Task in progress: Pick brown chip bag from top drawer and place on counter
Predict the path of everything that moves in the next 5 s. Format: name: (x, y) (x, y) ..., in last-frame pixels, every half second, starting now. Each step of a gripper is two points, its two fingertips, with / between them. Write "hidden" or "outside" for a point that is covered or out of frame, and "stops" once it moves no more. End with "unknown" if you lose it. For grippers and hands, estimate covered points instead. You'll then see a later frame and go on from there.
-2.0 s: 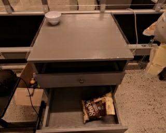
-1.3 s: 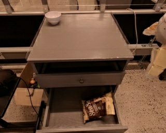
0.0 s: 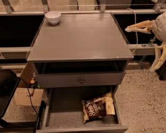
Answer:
robot gripper: (126, 30)/(150, 71) (122, 29)/(147, 70) (122, 30)/(145, 70) (122, 30)/(145, 71) (123, 30)/(144, 70) (123, 30)/(144, 70) (125, 33)/(145, 71) (127, 40)/(146, 73) (129, 47)/(146, 76) (127, 50)/(145, 77) (126, 58)/(143, 81)

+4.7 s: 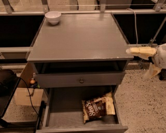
robot gripper: (127, 51)/(144, 77) (126, 62)/(143, 83) (125, 71)/(141, 89) (124, 77)/(140, 92) (122, 78)/(138, 92) (119, 80)/(135, 94) (117, 82)/(132, 95) (115, 84)/(131, 97) (114, 86)/(129, 98) (111, 90)/(125, 101) (109, 91)/(122, 102)

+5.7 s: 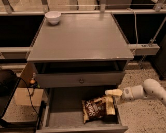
brown chip bag: (98, 107) (98, 107) (97, 107) (98, 107) (98, 107) (98, 107) (99, 107) (100, 107) (102, 107) (104, 107) (106, 106)
robot gripper: (105, 92)/(117, 103) (105, 95)/(111, 103) (104, 97)/(107, 102) (102, 98)/(108, 104) (101, 99)/(108, 105) (100, 100)/(105, 106) (101, 103)/(102, 104) (102, 103)/(103, 104) (104, 103)/(105, 105) (106, 104)/(107, 105) (108, 102)/(109, 103)

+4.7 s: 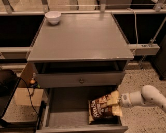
brown chip bag: (105, 107) (107, 105) (110, 102) (110, 101) (113, 97) (115, 94) (117, 89) (118, 84) (121, 76) (125, 63) (125, 55)
robot gripper: (107, 103)/(108, 105) (109, 101)/(110, 103) (111, 98)/(112, 99) (111, 97)/(112, 98) (113, 93)/(114, 95) (116, 90)/(117, 91) (118, 86)/(119, 88) (119, 80)/(120, 82) (122, 71)/(123, 73) (126, 57)/(127, 59) (125, 49)/(126, 51)

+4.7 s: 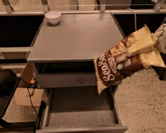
brown chip bag: (126, 59) (124, 54) (120, 49) (113, 43) (107, 37) (104, 36) (101, 35) (97, 35) (95, 36) (93, 38) (90, 41)
robot gripper: (127, 52)/(128, 55) (125, 47)/(126, 50) (120, 42)/(121, 44) (114, 36)/(116, 38) (109, 30)/(110, 33) (106, 30)/(107, 32) (103, 29)/(104, 31) (99, 28)/(100, 30) (97, 29)/(98, 31) (96, 32)/(97, 34) (94, 37)/(95, 39)

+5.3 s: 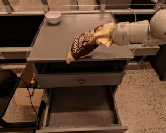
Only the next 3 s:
brown chip bag: (90, 41) (88, 41) (87, 39) (86, 39) (85, 39) (83, 39) (82, 40)
robot gripper: (94, 37)/(95, 39) (93, 36)/(94, 38) (92, 35)/(93, 37) (91, 35)/(92, 36) (90, 35)/(91, 37) (89, 37)/(90, 38) (88, 38)/(89, 39)

